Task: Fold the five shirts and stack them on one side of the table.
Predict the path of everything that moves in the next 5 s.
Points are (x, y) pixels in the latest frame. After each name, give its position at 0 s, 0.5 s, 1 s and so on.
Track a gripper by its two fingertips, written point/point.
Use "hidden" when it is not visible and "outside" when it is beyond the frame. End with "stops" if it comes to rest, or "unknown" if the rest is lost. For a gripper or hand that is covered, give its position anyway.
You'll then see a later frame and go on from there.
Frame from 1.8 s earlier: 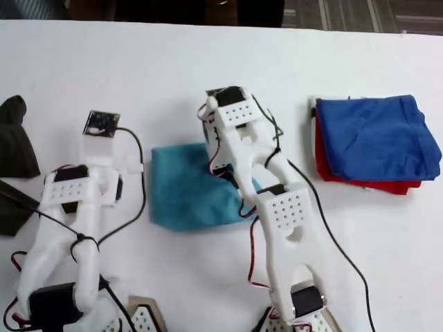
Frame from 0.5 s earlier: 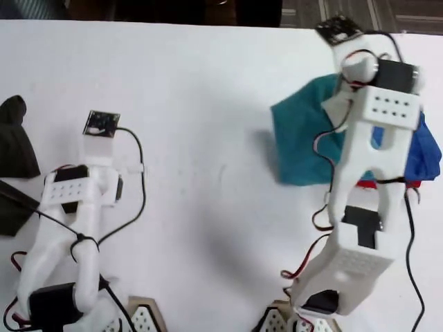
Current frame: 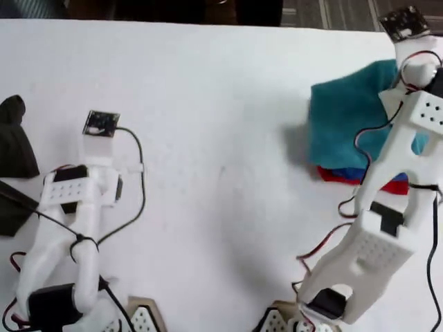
folded teal shirt: (370, 119) (375, 124) (379, 125) stops
dark olive shirt: (11, 168) (11, 168) (11, 168) (11, 168) (11, 168) (11, 168) (11, 168) (11, 168) (11, 167) (14, 144) (97, 152)
left gripper: (102, 191)/(115, 190) (102, 191)/(115, 190) (102, 191)/(115, 190) (93, 188)/(106, 187) (1, 181)/(14, 176) outside outside outside outside outside (80, 90)/(89, 92)
right gripper: (397, 86)/(404, 85) (405, 99)/(412, 98) (415, 96)/(429, 97) (413, 101)/(429, 102) (393, 83)/(411, 85) (371, 124)/(389, 124) (350, 166)/(366, 163) (331, 200)/(347, 195) (325, 204)/(341, 199) (318, 212)/(332, 205) (312, 219)/(327, 212)

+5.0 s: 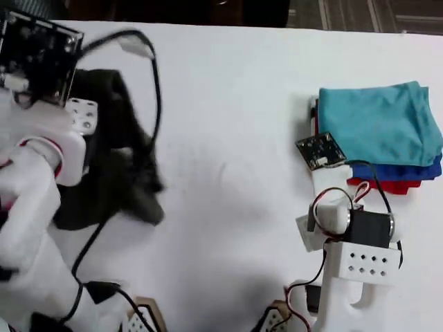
dark olive shirt: (97, 152) (109, 165) (121, 177) (113, 180) (106, 182) (110, 182) (122, 181) (134, 180) (138, 179) stops
left gripper: (80, 90)/(89, 92) (80, 100)/(88, 102) (80, 111)/(88, 111) (55, 125)/(63, 125) (31, 140)/(38, 140) (32, 147)/(41, 147) (50, 150)/(62, 150) (68, 153)/(83, 154) outside outside outside
right gripper: (312, 219)/(327, 212) (286, 219)/(300, 210) (260, 218)/(273, 207) (221, 218)/(232, 209) (182, 218)/(191, 210) (184, 197)/(194, 190) (214, 161)/(226, 154) (243, 125)/(259, 118) (209, 152)/(225, 143) (160, 216)/(174, 204) (148, 243)/(161, 230)

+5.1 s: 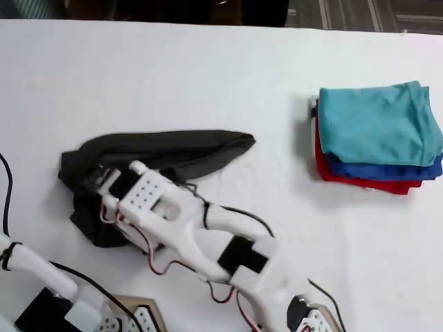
dark olive shirt: (138, 179) (138, 179) (140, 178) (148, 175) (156, 178) (156, 178) (156, 178) (156, 178) (156, 178) (168, 173) (187, 170)
left gripper: outside outside outside (11, 186)/(22, 183) (52, 182)/(68, 179) (43, 183)/(60, 181) (37, 185)/(54, 183) (37, 185)/(54, 183) (37, 185)/(54, 183) (46, 184)/(63, 182) (78, 176)/(95, 176)
right gripper: (147, 246)/(161, 234) (149, 246)/(158, 237) (161, 233)/(167, 227) (222, 180)/(230, 174) (295, 147)/(311, 137) (252, 166)/(269, 156) (219, 181)/(237, 173) (220, 185)/(235, 177) (222, 183)/(231, 178) (258, 148)/(265, 144) (294, 121)/(301, 117)

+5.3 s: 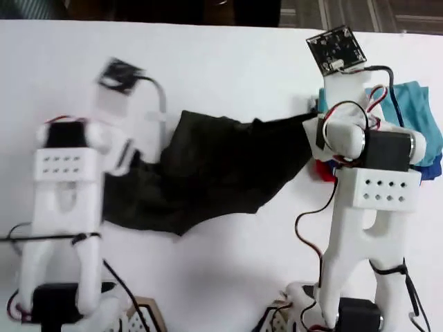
dark olive shirt: (201, 172) (201, 172) (202, 171) (205, 155) (205, 129) (205, 110) (206, 125) (195, 163) (186, 169) stops
left gripper: (117, 164)/(134, 169) (158, 170)/(174, 177) (162, 158)/(173, 162) (136, 119)/(143, 122) (95, 66)/(103, 68) (63, 27)/(72, 25) (63, 67)/(73, 65) (88, 148)/(99, 148) (83, 154)/(99, 157) (95, 168)/(110, 174) (111, 190)/(124, 201)
right gripper: (309, 120)/(316, 116) (311, 120)/(318, 116) (310, 122)/(317, 117) (315, 93)/(322, 89) (315, 43)/(324, 40) (319, 9)/(329, 6) (298, 44)/(308, 41) (246, 127)/(253, 122) (255, 173)/(262, 168) (264, 179)/(271, 174) (266, 184)/(273, 178)

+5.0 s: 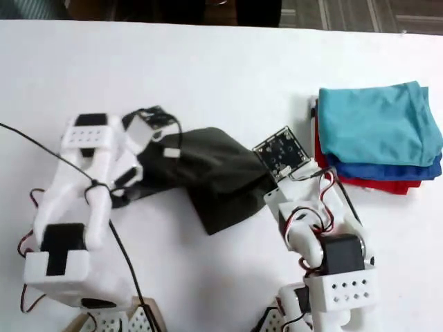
dark olive shirt: (188, 169) (187, 169) (183, 169) (183, 169) (183, 169) (182, 168) (181, 170) (182, 170) (191, 166) (209, 147) (228, 123)
left gripper: (111, 190)/(124, 201) (87, 188)/(99, 194) (57, 168)/(72, 171) (80, 180)/(94, 188) (84, 191)/(96, 199) (74, 188)/(80, 192) (73, 192)/(80, 197) (76, 188)/(82, 192) (67, 163)/(73, 165) (61, 131)/(67, 133) (55, 98)/(62, 102)
right gripper: (266, 184)/(273, 178) (266, 184)/(273, 178) (266, 184)/(273, 178) (266, 184)/(273, 178) (266, 184)/(273, 178) (266, 185)/(273, 180) (266, 185)/(273, 180) (266, 185)/(273, 180) (288, 167)/(295, 162) (320, 101)/(329, 97) (352, 24)/(363, 21)

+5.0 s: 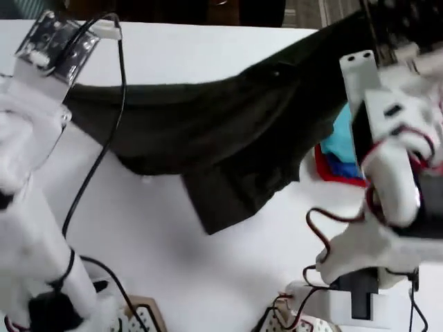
dark olive shirt: (228, 123) (244, 141) (260, 159) (255, 167) (249, 175) (239, 177) (221, 170) (203, 163) (195, 159) (194, 156) (193, 153)
left gripper: (55, 98)/(62, 102) (46, 98)/(53, 101) (37, 99)/(45, 101) (28, 98)/(38, 99) (20, 97)/(30, 97) (23, 95)/(33, 94) (43, 91)/(52, 91) (63, 87)/(71, 88) (75, 85)/(82, 86) (81, 84)/(88, 85) (86, 83)/(94, 84)
right gripper: (352, 24)/(363, 21) (386, 55)/(398, 54) (420, 86)/(433, 86) (421, 108)/(434, 108) (422, 129)/(434, 129) (402, 125)/(414, 125) (352, 85)/(362, 83) (302, 44)/(311, 40) (278, 36)/(286, 32) (272, 51)/(279, 47) (266, 65)/(273, 62)

